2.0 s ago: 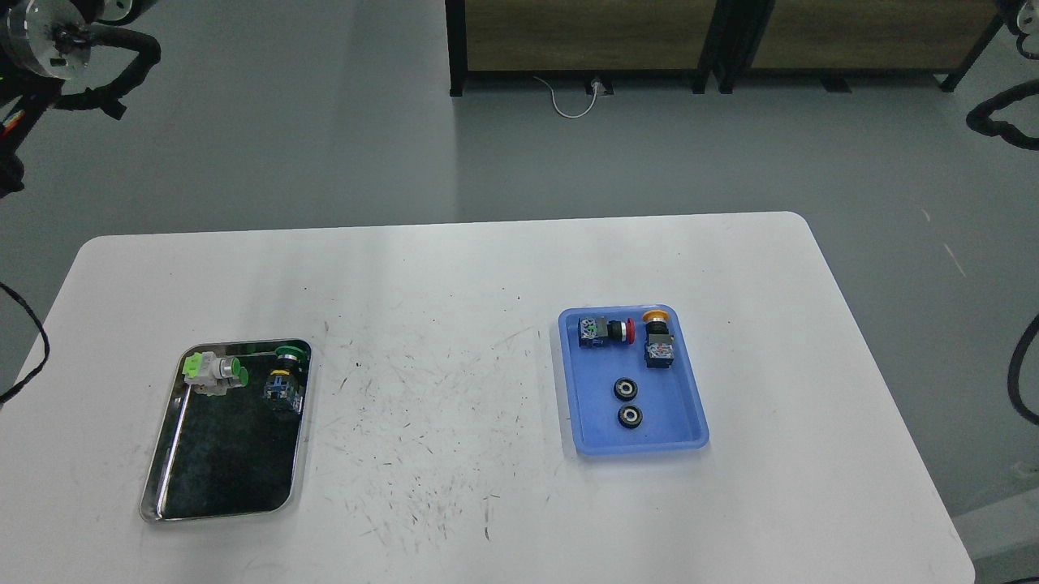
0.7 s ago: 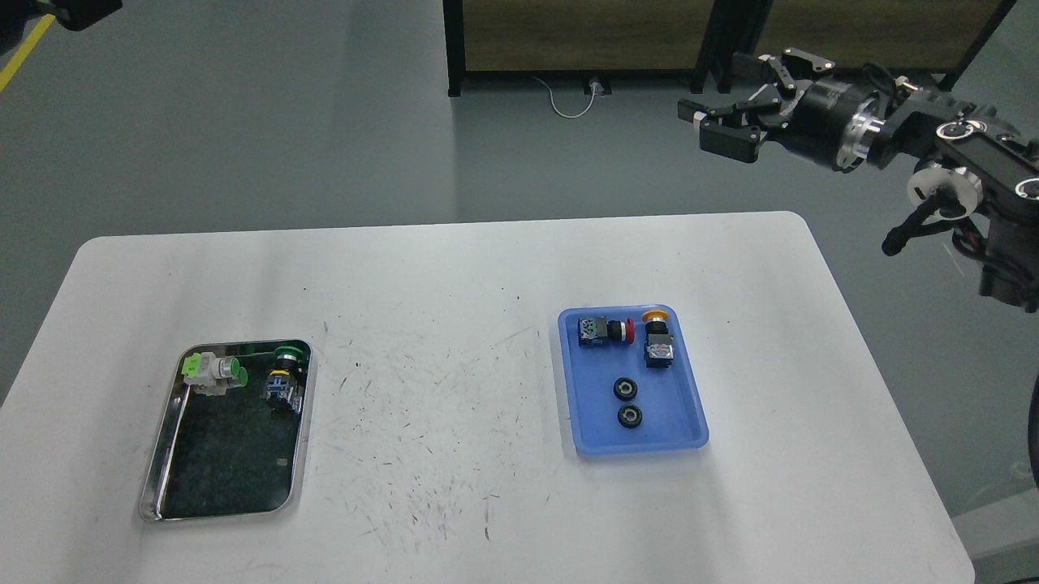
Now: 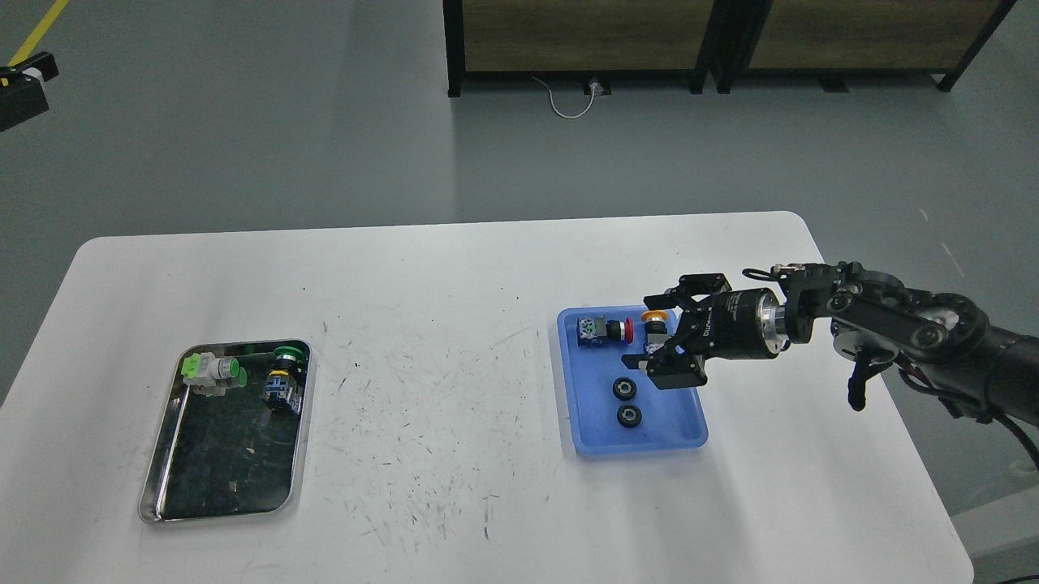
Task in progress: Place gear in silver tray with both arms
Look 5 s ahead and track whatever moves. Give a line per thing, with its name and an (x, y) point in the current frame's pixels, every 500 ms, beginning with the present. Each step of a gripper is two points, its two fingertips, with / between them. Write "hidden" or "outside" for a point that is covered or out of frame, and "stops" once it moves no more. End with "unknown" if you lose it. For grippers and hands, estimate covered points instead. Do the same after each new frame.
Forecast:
small black gear: (625, 389) (625, 389) (625, 389) (625, 389) (625, 389) (625, 389) (625, 388) (609, 367) (539, 350) (497, 407) (488, 425)
right gripper: (644, 302)/(623, 360) (635, 354)/(620, 415) (620, 365)/(602, 413) (622, 365)/(606, 410) (623, 363)/(607, 401) (622, 368)/(609, 396) (622, 369)/(611, 392) (607, 349)/(597, 371) (532, 332)/(526, 358) (487, 390)/(484, 418) (477, 403)/(477, 433)

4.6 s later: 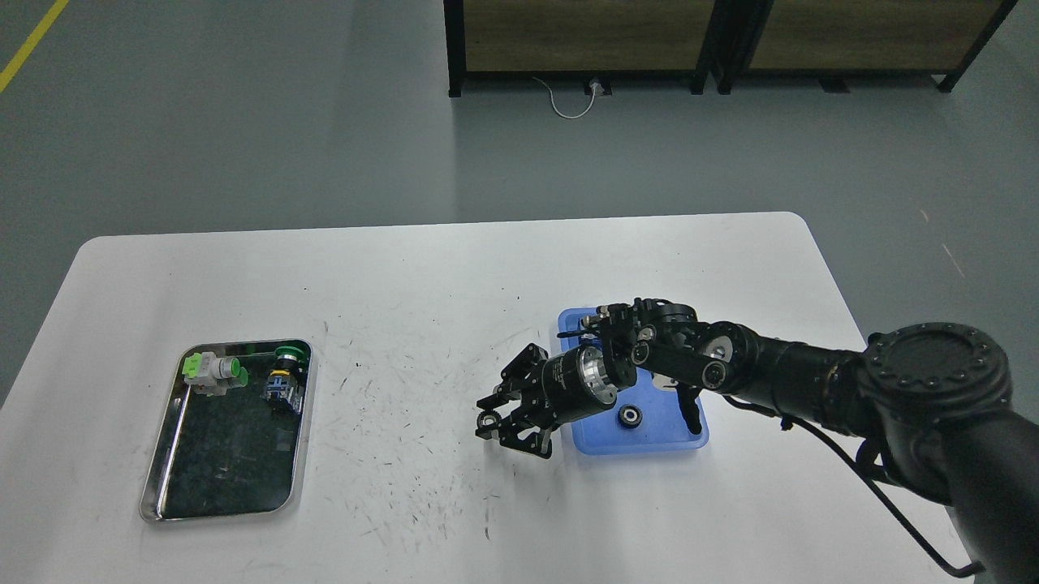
left gripper: outside outside outside outside (237, 213)/(295, 259) (439, 370)/(480, 427) (485, 396)/(524, 454) (474, 393)/(515, 448) (481, 401)/(520, 449) (486, 404)/(513, 436) (487, 402)/(505, 423)
right gripper: (477, 404)/(477, 433) (476, 403)/(476, 433) (479, 392)/(478, 427) (517, 324)/(506, 376) (624, 212)/(594, 257) (710, 156)/(668, 195) (721, 161)/(678, 198) (719, 164)/(677, 201) (722, 169)/(680, 205) stops

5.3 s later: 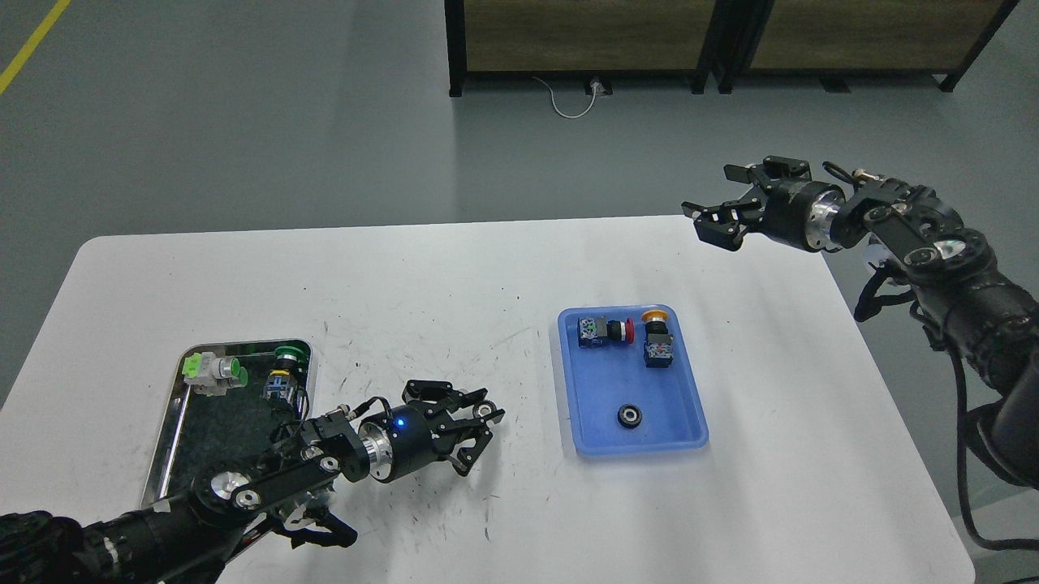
small black gear: (485, 412) (393, 352) (328, 395) (264, 437) (218, 472) stops
left gripper: (485, 393)/(503, 412) (393, 334)/(413, 352) (327, 376)/(347, 393) (260, 418)/(281, 435) (206, 449)/(226, 480) (142, 379)/(192, 416) (36, 234)/(112, 259) (0, 157)/(70, 191) (0, 149)/(63, 183) (0, 147)/(54, 182) (0, 146)/(49, 183)
right gripper: (726, 170)/(683, 206) (734, 165)/(692, 201) (728, 164)/(686, 200) (722, 162)/(680, 199) (718, 161)/(675, 198) (668, 175)/(630, 217) (617, 273)/(598, 327) (617, 367)/(607, 425) (623, 380)/(612, 433) (625, 383)/(617, 426) (621, 392)/(615, 423)

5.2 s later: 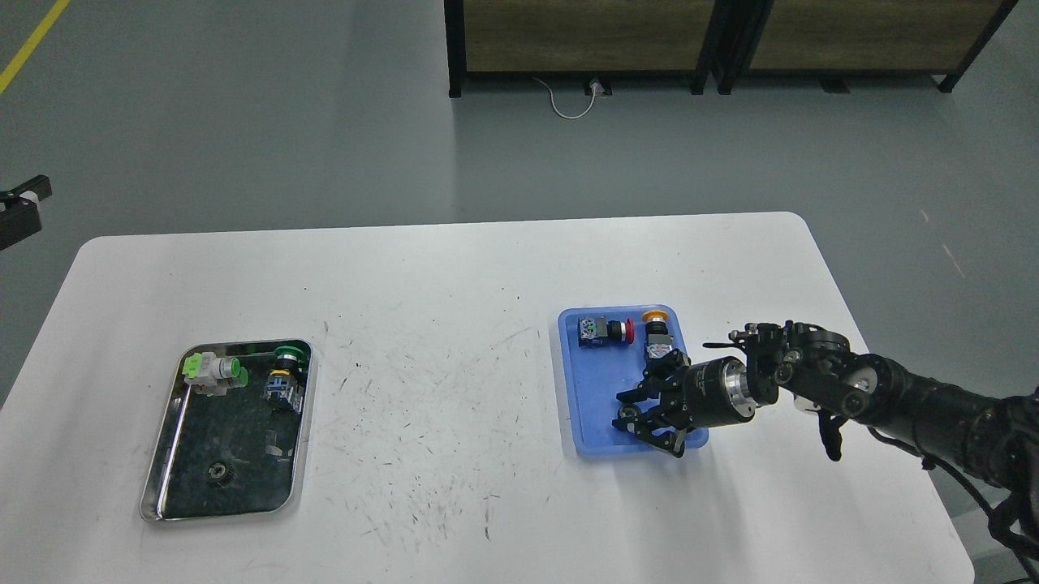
small black gear: (630, 415) (597, 412) (552, 410) (503, 448) (479, 452) (485, 443) stops
left gripper: (0, 146)/(49, 183) (0, 143)/(50, 179) (0, 140)/(52, 174) (0, 137)/(43, 171) (0, 138)/(36, 173) (48, 158)/(85, 194) (199, 222)/(241, 263) (350, 286)/(398, 331) (449, 358)/(493, 410) (484, 393)/(526, 447) (471, 414)/(513, 464)
right gripper: (619, 396)/(614, 423) (585, 394)/(582, 422) (539, 393)/(538, 422) (487, 432)/(488, 462) (465, 425)/(468, 461) (504, 360)/(506, 405) (594, 247)/(575, 294) (684, 135)/(643, 182) (704, 118)/(661, 163) (710, 114)/(666, 161) (713, 117)/(669, 162)

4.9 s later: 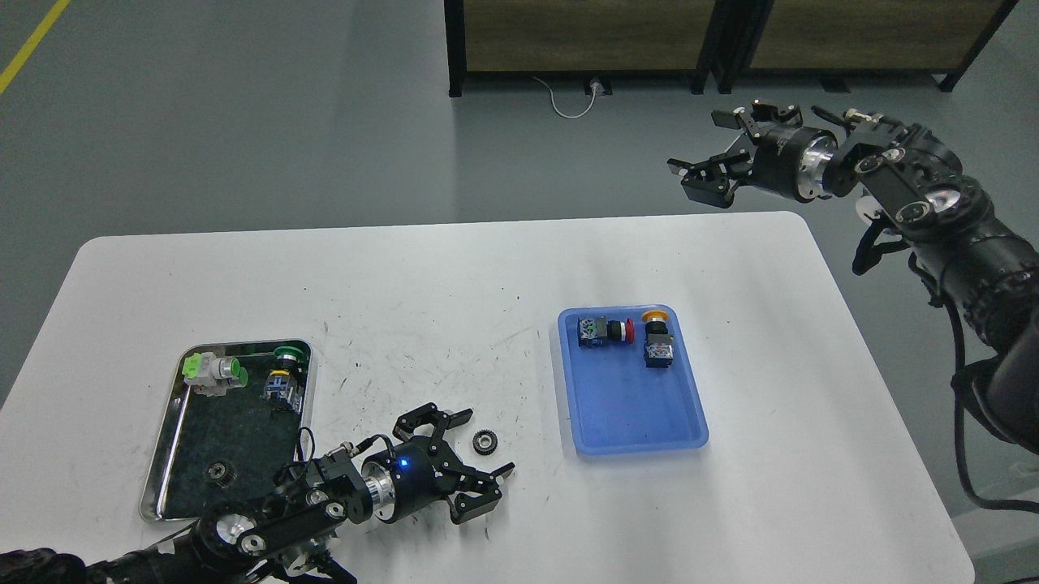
small black gear: (485, 443) (485, 443) (492, 451) (492, 415) (385, 356) (270, 390) (231, 423) (224, 443) stops
left gripper: (471, 414)/(513, 466) (476, 415)/(510, 454) (492, 433)/(510, 454) (492, 396)/(510, 419) (382, 338)/(401, 358) (268, 372)/(288, 392) (221, 402)/(246, 421) (189, 377)/(230, 408) (134, 213)/(206, 235) (175, 18)/(230, 19) outside
right gripper: (713, 117)/(669, 162) (713, 117)/(669, 162) (714, 117)/(669, 164) (721, 114)/(677, 160) (717, 111)/(672, 158) (693, 116)/(648, 163) (692, 118)/(647, 165) (688, 108)/(642, 153) (718, 57)/(664, 97) (801, 5)/(753, 12) outside

